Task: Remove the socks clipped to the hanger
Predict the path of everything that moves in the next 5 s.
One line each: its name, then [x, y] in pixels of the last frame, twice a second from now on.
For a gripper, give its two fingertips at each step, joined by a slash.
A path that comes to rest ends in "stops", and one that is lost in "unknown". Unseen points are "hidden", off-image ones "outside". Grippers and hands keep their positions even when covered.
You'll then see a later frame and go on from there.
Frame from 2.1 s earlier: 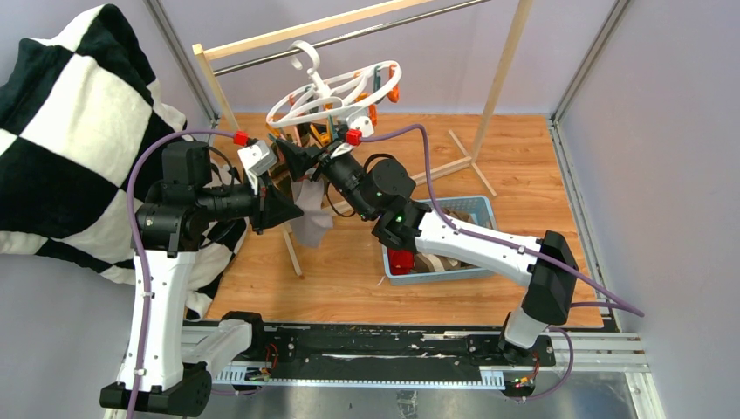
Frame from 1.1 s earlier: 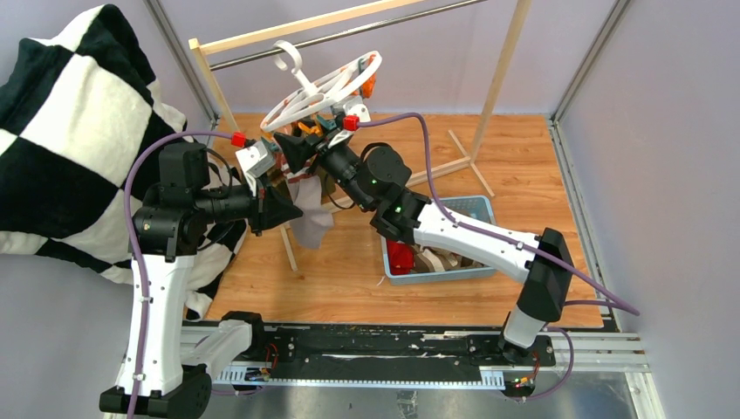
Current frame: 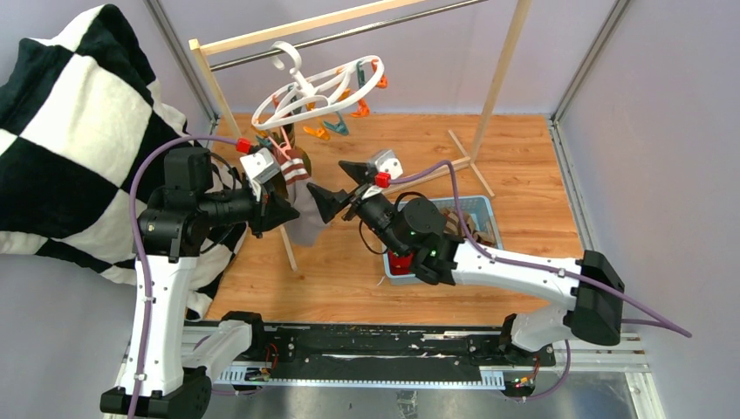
grey sock with striped cuff: [301, 203] [301, 203] [301, 203] [301, 203] [302, 204] [302, 204] [303, 206] [303, 214] [302, 230] [304, 239] [316, 243]
olive striped sock: [294, 157] [296, 160] [293, 160] [291, 161] [290, 162] [288, 163] [285, 164] [281, 168] [274, 173] [291, 172] [294, 159]
robot's left gripper: [299, 212]/[299, 213] [298, 213]/[298, 213] [297, 213]/[298, 213] [297, 211]/[298, 212] [297, 211]/[298, 212] [297, 211]/[298, 212] [297, 211]/[298, 212] [298, 218]/[298, 218] [297, 227]/[298, 227] [298, 231]/[299, 232] [294, 221]/[303, 237]
robot's right gripper: [307, 184]/[337, 162] [278, 174]/[307, 146] [256, 166]/[284, 139] [264, 155]/[292, 128] [273, 140]/[301, 117] [270, 145]/[297, 123] [267, 136]/[285, 123] [270, 132]/[277, 127] [274, 145]/[297, 124] [316, 232]/[326, 199] [310, 232]/[310, 232]

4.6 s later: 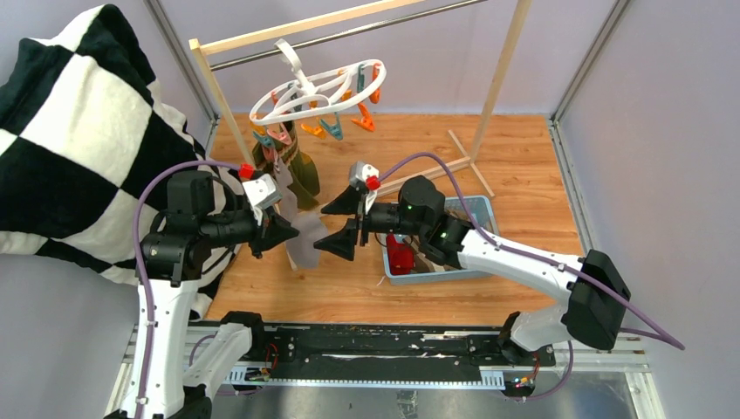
white round clip hanger: [317, 94] [312, 102] [309, 106] [300, 108] [296, 109] [296, 110] [302, 109] [306, 106] [309, 106] [321, 91] [322, 87]
grey sock with striped cuff: [304, 240] [321, 244] [401, 236] [406, 237] [407, 246] [406, 251] [405, 252] [405, 252] [405, 252] [410, 250] [412, 249]
grey sock with striped cuff: [283, 185] [283, 175] [287, 175] [281, 162] [290, 163] [287, 162] [285, 163] [291, 169] [304, 173] [328, 182] [327, 198]
olive striped sock: [296, 170] [294, 154] [300, 169] [303, 153] [312, 159] [310, 159] [307, 158] [303, 159] [288, 157] [285, 171] [281, 181]
olive striped sock: [303, 166] [301, 148] [320, 163] [323, 151] [332, 157] [330, 155] [325, 154] [318, 156] [297, 157] [293, 172] [285, 180]
robot's left gripper: [299, 230]/[299, 231] [288, 214]/[305, 241] [281, 213]/[303, 241] [274, 211]/[298, 235] [270, 208]/[296, 231] [260, 205]/[288, 222] [243, 202]/[275, 215] [242, 202]/[274, 215] [241, 196]/[273, 210] [242, 187]/[273, 203] [254, 184]/[281, 202]
robot's right gripper: [313, 244]/[320, 212] [326, 232]/[326, 232] [420, 221]/[420, 221] [427, 212]/[441, 208] [412, 248]/[416, 248] [368, 214]/[388, 198] [285, 192]/[307, 170] [283, 155]/[286, 152] [298, 151]/[298, 151] [317, 176]/[317, 176] [326, 188]/[326, 188]

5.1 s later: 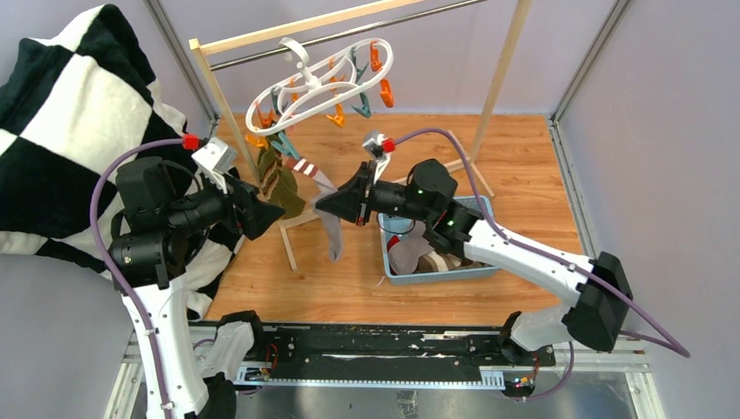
grey sock with striped cuff: [324, 204] [311, 222] [314, 229] [308, 223] [306, 222] [302, 218] [299, 216] [299, 216] [299, 216] [298, 222] [299, 241]
robot's left gripper: [260, 189]/[285, 207] [271, 196]/[293, 216] [291, 218]/[305, 246] [297, 225]/[307, 259] [297, 221]/[300, 231] [295, 232]/[295, 232] [295, 236]/[295, 237] stops
robot's right gripper: [316, 204]/[316, 203] [299, 225]/[299, 221] [294, 228]/[293, 225] [293, 231]/[292, 229] [288, 229]/[286, 224] [301, 189]/[313, 178] [285, 190]/[303, 169] [266, 179]/[286, 153] [260, 163]/[279, 139] [265, 143]/[268, 140] [272, 167]/[286, 143]

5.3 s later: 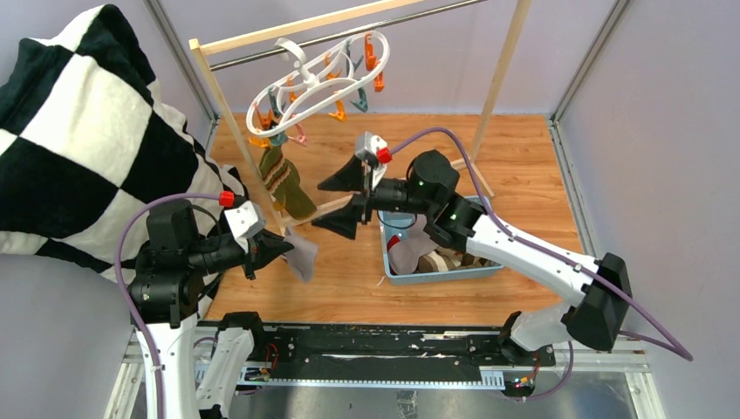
grey sock with striped cuff: [299, 252] [304, 248] [338, 237] [416, 232] [418, 237] stops
olive striped sock: [284, 184] [280, 182] [281, 180] [281, 182] [280, 186] [280, 189] [277, 188] [273, 188] [282, 193] [288, 198] [288, 203]
robot's left gripper: [294, 243]/[294, 243] [294, 241]/[294, 241] [281, 220]/[301, 255] [276, 218]/[298, 250] [264, 213]/[292, 237] [252, 205]/[283, 222] [235, 187]/[269, 201] [231, 184]/[265, 196] [232, 181]/[265, 193] [247, 188]/[275, 205] [280, 204]/[297, 231]
robot's right gripper: [311, 220]/[316, 187] [306, 259]/[303, 235] [353, 212]/[353, 212] [413, 229]/[418, 227] [403, 220]/[412, 217] [401, 227]/[420, 221] [287, 212]/[311, 183] [256, 208]/[277, 180] [273, 192]/[273, 192] [310, 202]/[310, 202] [318, 236]/[318, 236]

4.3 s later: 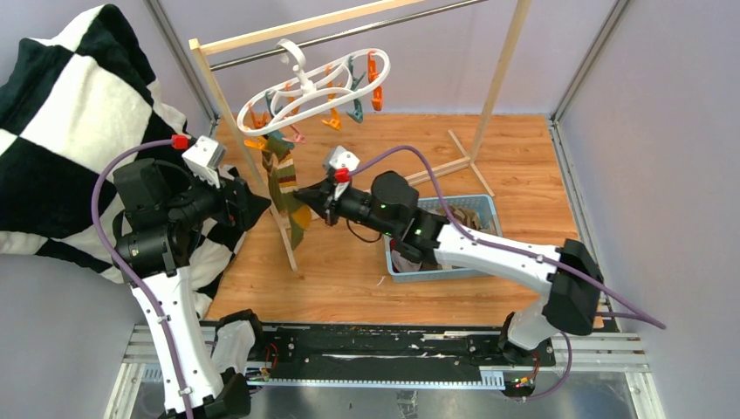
olive striped sock: [288, 197] [288, 202] [288, 207] [288, 212] [287, 217] [284, 223] [283, 223] [282, 222] [286, 213] [291, 201] [296, 189]
olive striped sock: [277, 179] [277, 180] [276, 181] [275, 181] [274, 181] [273, 180] [276, 180] [273, 174] [269, 169] [265, 164] [260, 159]
robot's left gripper: [239, 183]/[270, 199] [270, 199]/[290, 221] [297, 219]/[306, 251] [299, 219]/[305, 245] [295, 238]/[295, 238] [290, 244]/[290, 244] [290, 244]/[291, 244] [290, 244]/[290, 244] [290, 242]/[290, 243] [289, 242]/[289, 242] [280, 211]/[300, 246]
robot's right gripper: [295, 192]/[295, 192] [315, 227]/[315, 227] [319, 224]/[319, 224] [298, 226]/[297, 224] [304, 207]/[312, 188] [266, 189]/[281, 166] [243, 172]/[263, 147] [243, 161]/[262, 138] [246, 144]/[249, 140] [250, 144]/[251, 142] [263, 144]/[264, 142]

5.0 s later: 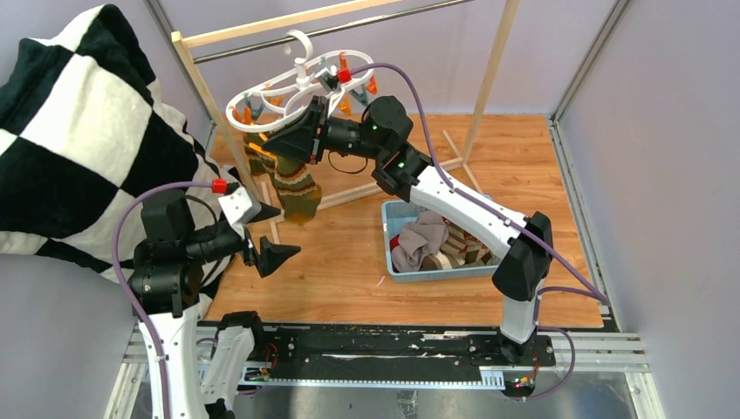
white round clip hanger: [302, 89] [287, 91] [273, 93] [285, 94] [289, 94] [291, 92] [290, 92] [289, 93] [288, 93] stops
olive striped sock: [296, 189] [291, 201] [287, 214] [299, 235] [289, 225] [292, 231] [291, 230] [289, 228] [288, 230] [289, 240] [292, 245]
olive striped sock: [260, 159] [256, 165] [251, 171] [266, 185] [257, 185] [260, 187] [258, 187] [256, 186] [255, 186] [260, 188] [267, 191]
robot's left gripper: [280, 210]/[300, 246] [274, 187]/[299, 216] [292, 197]/[296, 203] [292, 206]/[293, 207] [290, 204]/[291, 205] [287, 200]/[288, 200] [286, 199]/[286, 199] [285, 199]/[285, 200] [285, 203]/[286, 203] [290, 220]/[290, 221] [292, 219]/[292, 220]
robot's right gripper: [263, 144]/[264, 142] [263, 153]/[262, 150] [265, 169]/[262, 159] [288, 175]/[296, 155] [271, 185]/[286, 162] [256, 181]/[274, 159] [249, 177]/[267, 158] [248, 165]/[257, 157] [248, 163]/[254, 157] [261, 174]/[276, 159] [309, 244]/[318, 207]

